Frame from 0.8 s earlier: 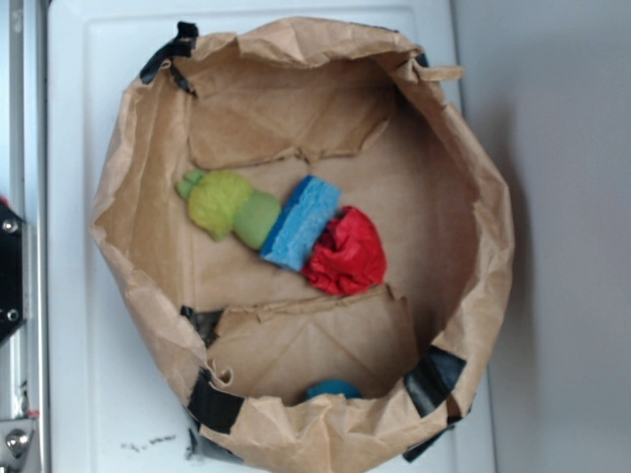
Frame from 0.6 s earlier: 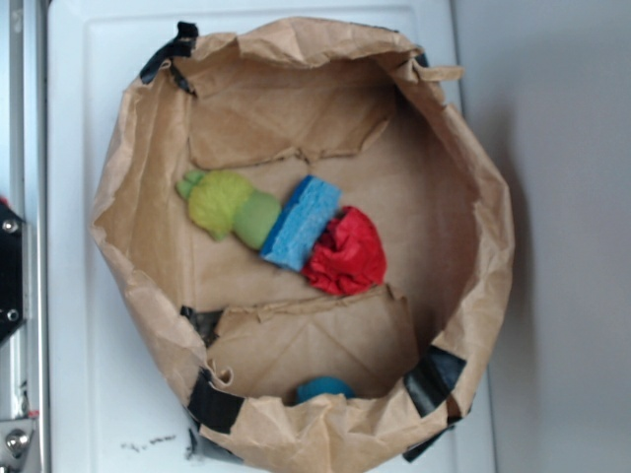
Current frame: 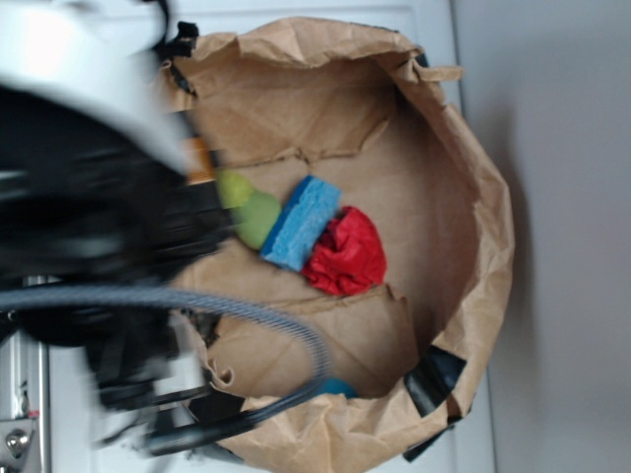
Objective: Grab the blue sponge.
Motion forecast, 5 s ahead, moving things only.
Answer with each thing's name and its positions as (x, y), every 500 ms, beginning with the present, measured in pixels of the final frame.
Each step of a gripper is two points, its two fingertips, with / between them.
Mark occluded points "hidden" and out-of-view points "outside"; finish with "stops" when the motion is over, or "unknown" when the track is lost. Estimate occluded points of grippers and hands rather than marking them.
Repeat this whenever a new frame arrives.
red crumpled paper: (345, 252) (345, 252) (345, 252) (353, 252) (366, 252) (361, 239) (356, 236) stops
black robot gripper: (163, 271)/(177, 355) (316, 173)/(338, 253) (302, 176)/(328, 261) (291, 179)/(325, 268) (283, 181)/(328, 275) (276, 182)/(318, 271) (269, 185)/(310, 269) (253, 187)/(280, 270) (251, 175)/(276, 262) (277, 180)/(297, 271) (302, 192)/(315, 283)

